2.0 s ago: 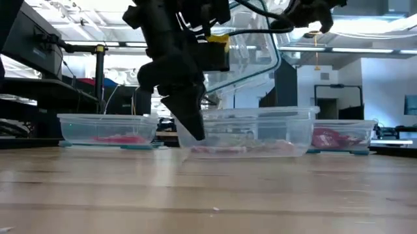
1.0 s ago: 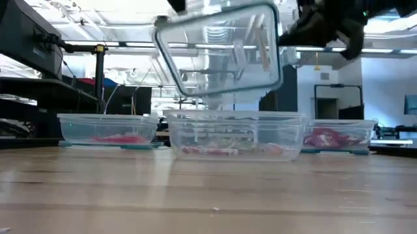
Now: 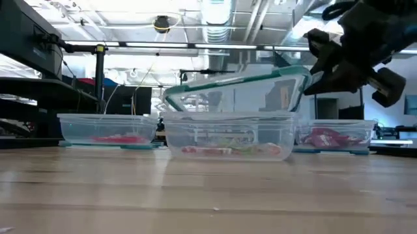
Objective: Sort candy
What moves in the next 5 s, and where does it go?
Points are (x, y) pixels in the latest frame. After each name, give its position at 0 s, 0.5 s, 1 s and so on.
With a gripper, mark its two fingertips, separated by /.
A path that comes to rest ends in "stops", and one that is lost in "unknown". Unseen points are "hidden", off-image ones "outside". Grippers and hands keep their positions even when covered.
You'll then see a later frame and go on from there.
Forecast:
clear container with mixed candies: (230, 135) (228, 135) (226, 135) (215, 135) (212, 135) (212, 135) (212, 135) (210, 135) (209, 135) (207, 135) (217, 135)
clear lid with teal rim: (236, 93) (229, 92) (232, 105) (219, 109) (216, 109) (216, 109) (215, 109) (212, 110) (209, 111) (207, 111) (217, 111)
left gripper: outside (179, 3)/(182, 3) (163, 33)/(167, 32) (148, 48)/(152, 47) (133, 60)/(138, 59) (104, 121)/(111, 118) (143, 154)/(148, 150) (138, 136)/(143, 133) (133, 118)/(139, 115) (138, 105)/(143, 102) (177, 107)/(182, 105)
right gripper: (303, 90)/(304, 94) (287, 67)/(296, 86) (298, 87)/(311, 104) (307, 102)/(318, 110) (318, 109)/(323, 113) (313, 120)/(316, 124) (298, 120)/(300, 125) (292, 117)/(295, 122) (286, 114)/(289, 119) (275, 98)/(278, 104) (246, 43)/(248, 54)

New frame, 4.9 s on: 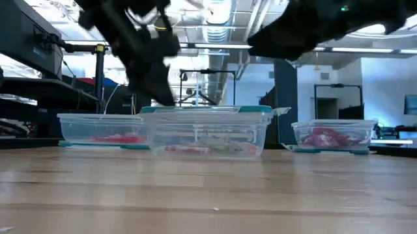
clear container with mixed candies: (207, 135) (255, 135) (255, 135) (257, 135) (259, 135) (256, 135) (223, 135) (190, 134) (187, 134) (190, 134) (187, 120)
clear lid with teal rim: (207, 111) (256, 110) (257, 110) (258, 110) (260, 110) (257, 109) (223, 108) (190, 106) (187, 105) (190, 106) (191, 94)
left gripper: (169, 109)/(175, 107) (208, 99)/(214, 96) (155, 93)/(160, 91) (169, 112)/(174, 109) (178, 122)/(183, 119) (169, 101)/(175, 98) (180, 94)/(185, 92) (191, 88)/(195, 85) (228, 105)/(234, 102) (243, 110)/(249, 108) (243, 108)/(249, 106)
right gripper: (248, 41)/(250, 53) (239, 52)/(242, 61) (212, 99)/(216, 103) (206, 100)/(211, 104) (202, 101)/(207, 105) (212, 98)/(216, 101) (247, 92)/(250, 95) (282, 86)/(284, 89) (264, 99)/(268, 103) (261, 116)/(265, 120) (259, 127)/(263, 131)

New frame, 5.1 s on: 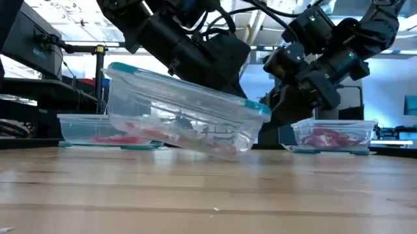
clear container with mixed candies: (186, 117) (180, 133) (179, 133) (214, 134) (241, 135) (255, 135) (302, 135) (300, 133) (299, 131) (305, 134) (306, 135)
clear lid with teal rim: (191, 91) (181, 105) (180, 104) (215, 108) (241, 110) (256, 108) (302, 109) (300, 108) (299, 104) (306, 106) (308, 106)
left gripper: (243, 108)/(249, 105) (226, 108)/(233, 106) (172, 108)/(178, 106) (175, 97)/(182, 91) (178, 103)/(185, 98) (175, 119)/(181, 117) (197, 102)/(206, 95) (227, 127)/(235, 123) (238, 133)/(245, 129) (254, 81)/(263, 73) (257, 112)/(266, 107)
right gripper: (258, 129)/(262, 133) (252, 102)/(257, 110) (219, 99)/(224, 104) (236, 97)/(242, 100) (256, 102)/(262, 105) (265, 102)/(280, 106) (256, 93)/(259, 96) (250, 103)/(256, 107) (251, 101)/(257, 105) (291, 89)/(295, 92) (326, 94)/(330, 97)

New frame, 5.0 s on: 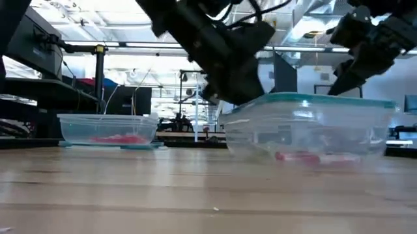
clear container with mixed candies: (306, 135) (257, 131) (263, 128) (262, 123) (246, 132) (246, 132) (257, 135) (256, 135) (256, 135) (251, 135) (250, 135)
clear lid with teal rim: (308, 106) (259, 99) (266, 95) (266, 90) (248, 99) (248, 99) (257, 117) (256, 117) (256, 117) (251, 116) (250, 116)
clear container with pink candies: (108, 130) (108, 130) (108, 130) (108, 130) (108, 130) (108, 130) (108, 130) (108, 130) (108, 130) (100, 127) (106, 79)
left gripper: (257, 112)/(266, 107) (235, 93)/(242, 90) (287, 99)/(293, 96) (287, 96)/(293, 93) (259, 72)/(268, 64) (182, 58)/(188, 53) (143, 75)/(146, 73) (117, 111)/(121, 110) (118, 120)/(121, 120) (109, 129)/(112, 128) (125, 73)/(128, 72)
right gripper: (326, 94)/(330, 97) (311, 92)/(316, 95) (332, 109)/(339, 113) (332, 110)/(339, 115) (299, 81)/(303, 84) (265, 106)/(272, 109) (258, 102)/(262, 105) (256, 91)/(259, 94) (252, 104)/(255, 107) (251, 114)/(255, 117) (263, 96)/(267, 99)

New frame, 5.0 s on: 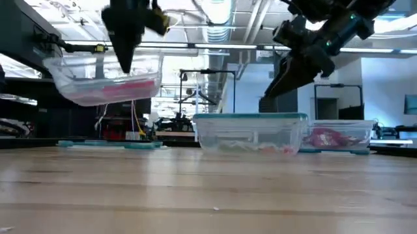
clear container with mixed candies: (250, 135) (250, 135) (250, 135) (250, 135) (239, 135) (239, 135) (240, 135) (243, 135) stops
clear lid with teal rim: (250, 116) (250, 116) (250, 116) (250, 116) (239, 116) (239, 116) (240, 116) (243, 116) stops
clear container with pink candies: (106, 79) (94, 110) (96, 129) (96, 129) (96, 126) (96, 115) (94, 119) (99, 126) stops
clear lid with teal rim: (111, 145) (111, 145) (111, 145) (111, 145) (111, 144) (112, 139) (117, 137) (140, 119) (165, 122) (164, 129) (143, 139)
left gripper: (125, 73)/(128, 72) (125, 99)/(130, 98) (146, 62)/(150, 62) (144, 127)/(149, 127) (143, 141)/(149, 141) (140, 135)/(145, 135) (145, 130)/(150, 130) (165, 90)/(168, 89) outside (164, 27)/(167, 26) (146, 52)/(149, 51)
right gripper: (263, 96)/(267, 99) (259, 84)/(263, 87) (259, 84)/(263, 87) (261, 107)/(265, 111) (250, 114)/(255, 116) (250, 114)/(255, 116) (251, 109)/(256, 112) (255, 87)/(258, 90) (264, 63)/(267, 66) (265, 62)/(269, 65) (253, 75)/(257, 79)

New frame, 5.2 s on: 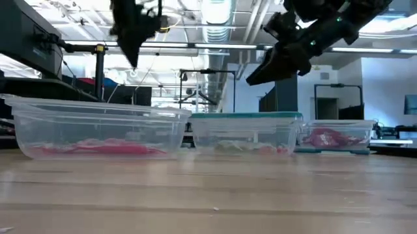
clear container with pink candies: (100, 128) (100, 128) (100, 128) (100, 128) (96, 128) (83, 129) (79, 129) (82, 129) (93, 129) (104, 129) (111, 129)
clear lid with teal rim: (134, 144) (134, 144) (135, 144) (137, 144) (139, 141) (141, 123) (133, 108) (121, 143) stops
left gripper: (134, 68)/(137, 67) (114, 123)/(120, 123) (110, 136)/(117, 136) (111, 139)/(117, 139) (113, 136)/(118, 135) (121, 101)/(125, 100) (126, 54)/(130, 51) (128, 40)/(132, 38) (112, 68)/(117, 66) (95, 97)/(102, 95) (85, 114)/(93, 112)
right gripper: (246, 80)/(250, 85) (249, 85)/(252, 89) (251, 89)/(255, 93) (253, 92)/(257, 96) (255, 94)/(258, 97) (251, 83)/(254, 87) (239, 56)/(241, 60) (235, 46)/(237, 54) (239, 54)/(241, 60) (242, 62)/(245, 66) (244, 66)/(247, 70)

